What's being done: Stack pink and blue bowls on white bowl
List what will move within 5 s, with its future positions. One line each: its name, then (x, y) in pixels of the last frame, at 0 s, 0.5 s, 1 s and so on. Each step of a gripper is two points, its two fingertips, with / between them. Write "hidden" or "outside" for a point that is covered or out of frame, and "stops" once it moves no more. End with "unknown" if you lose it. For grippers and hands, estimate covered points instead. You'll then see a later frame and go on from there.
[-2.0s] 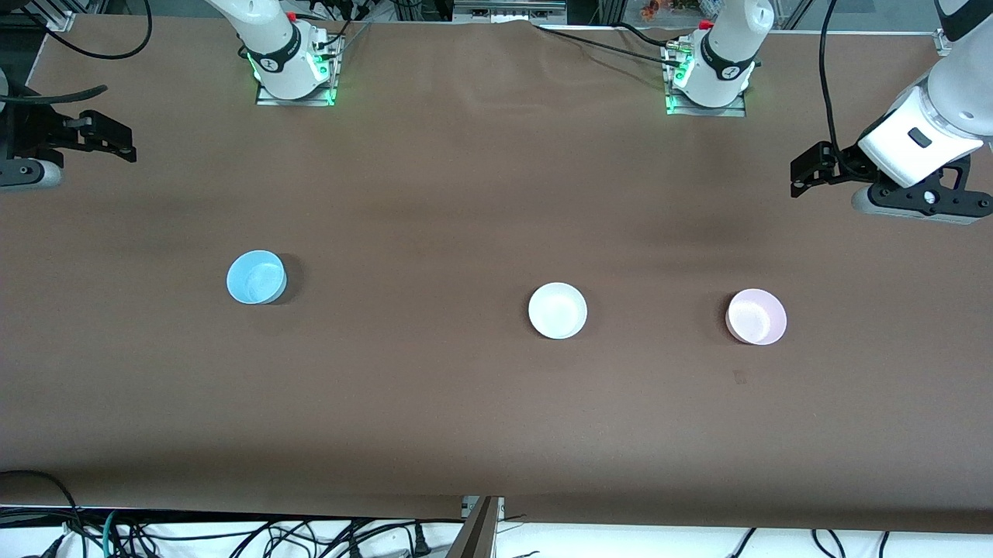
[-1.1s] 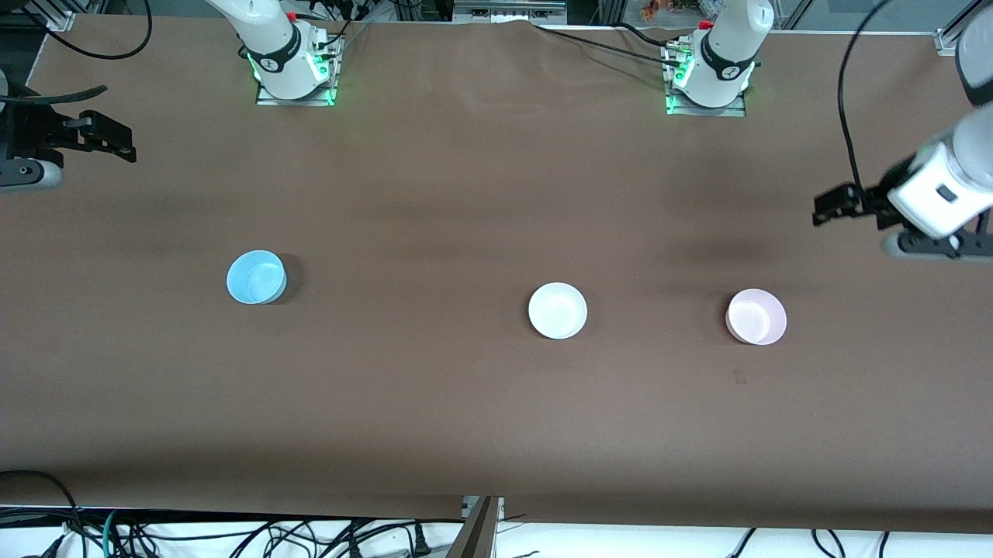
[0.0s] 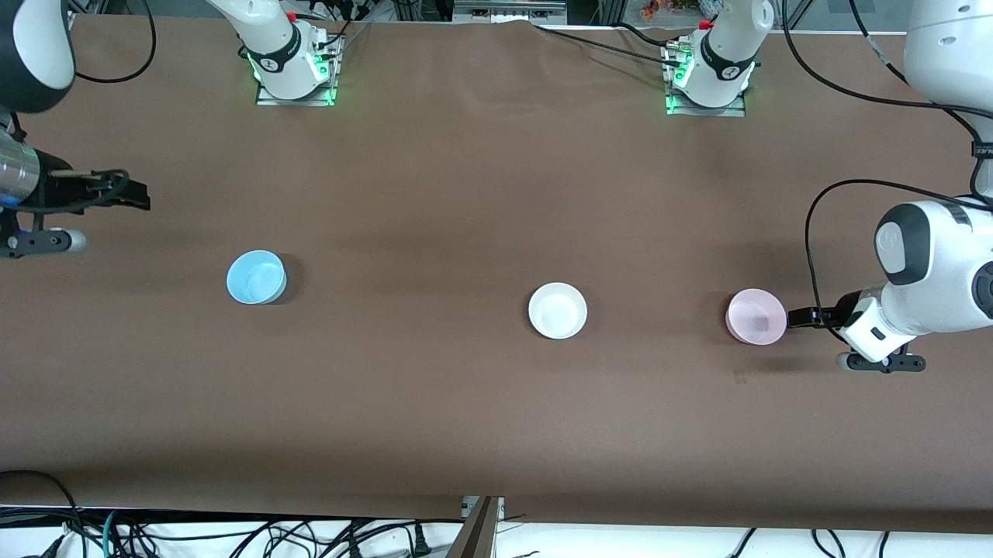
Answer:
pink bowl: (756, 316) (756, 316) (756, 316) (756, 316) (756, 316) (756, 316) (756, 316) (745, 311) (730, 317) (665, 328) (605, 320)
robot's left gripper: (790, 323)/(834, 324) (789, 313)/(830, 315) (773, 312)/(813, 315) (766, 307)/(799, 310) (766, 306)/(793, 309) (761, 303)/(784, 305) (764, 301)/(782, 303) (771, 302)/(772, 302) (760, 315)/(761, 315) (686, 323)/(687, 323) (627, 310)/(628, 310)
robot's right gripper: (84, 208)/(144, 204) (90, 239)/(147, 238) (135, 276)/(184, 275) (177, 287)/(220, 287) (201, 283)/(240, 283) (207, 280)/(246, 280) (218, 275)/(253, 276) (232, 276)/(244, 276) (237, 278)/(238, 278) (221, 281)/(222, 281) (220, 277)/(221, 276)

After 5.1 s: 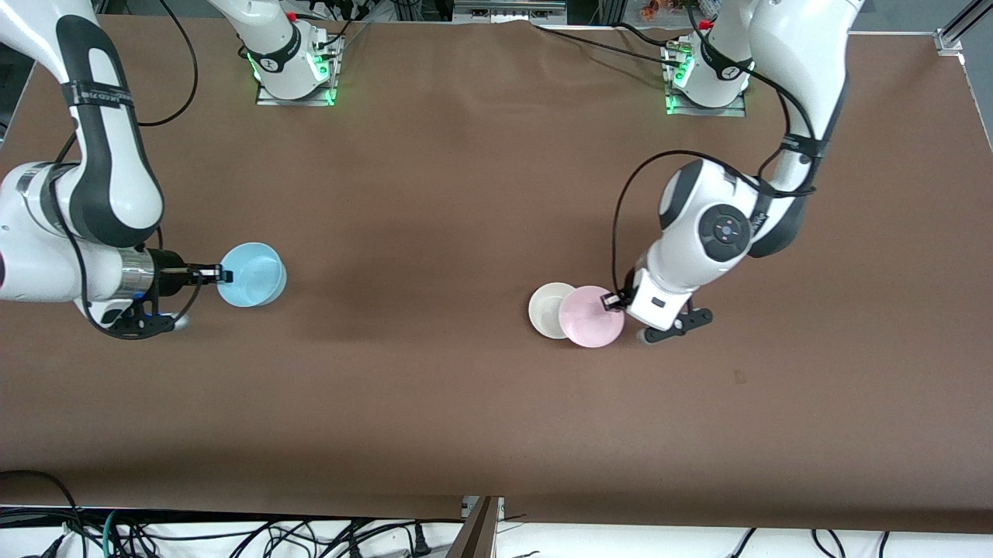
pink bowl: (591, 316) (562, 309) stops
blue bowl: (251, 274) (296, 274) (344, 276) (402, 286) (446, 296) (483, 306) (509, 308) (529, 306) (549, 304) stops
robot's left gripper: (613, 306)/(614, 306) (582, 299)/(583, 299) (580, 298)/(581, 298) (580, 296)/(581, 295) (579, 299)/(580, 299) (573, 306)/(590, 300) (581, 325)/(601, 317) (619, 350)/(639, 340) (680, 354)/(700, 342) (736, 345)/(758, 336) (761, 338)/(787, 330)
robot's right gripper: (229, 277)/(230, 277) (271, 275)/(272, 275) (319, 272)/(320, 272) (381, 280)/(382, 281) (422, 289)/(424, 290) (463, 295)/(464, 296) (488, 297)/(489, 298) (510, 299)/(511, 299) (534, 293)/(535, 294) stops

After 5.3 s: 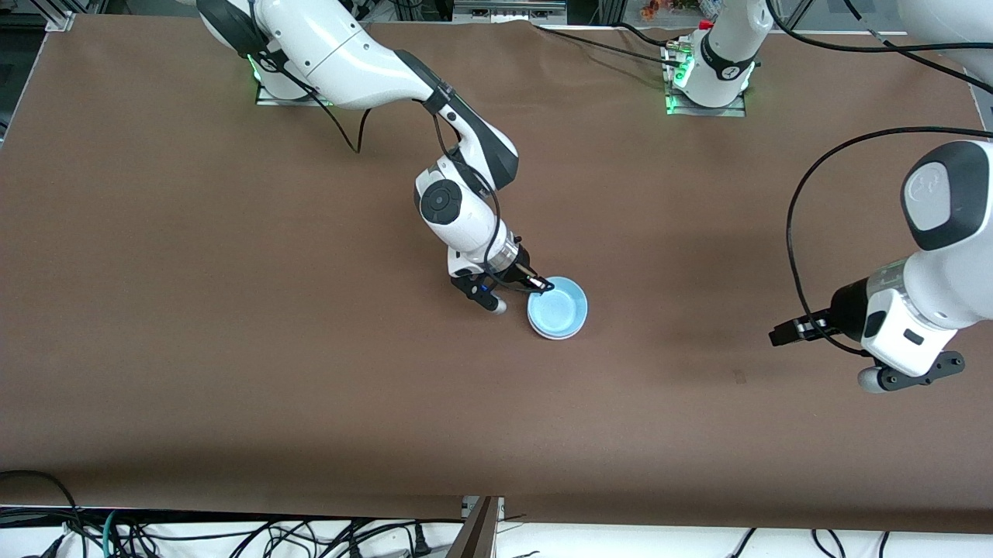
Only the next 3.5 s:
robot's left gripper: (773, 338)/(802, 331) (804, 334)/(839, 330) (804, 334)/(841, 330) (800, 320)/(839, 317) (791, 294)/(833, 292) (780, 259)/(824, 258) (783, 237)/(829, 241) (780, 224)/(838, 230)
robot's right gripper: (538, 288)/(542, 291) (523, 280)/(550, 297) (454, 285)/(494, 301) (305, 283)/(355, 282) (179, 246)/(238, 237) (100, 190)/(170, 185) (93, 175)/(160, 173) (85, 172)/(152, 170)

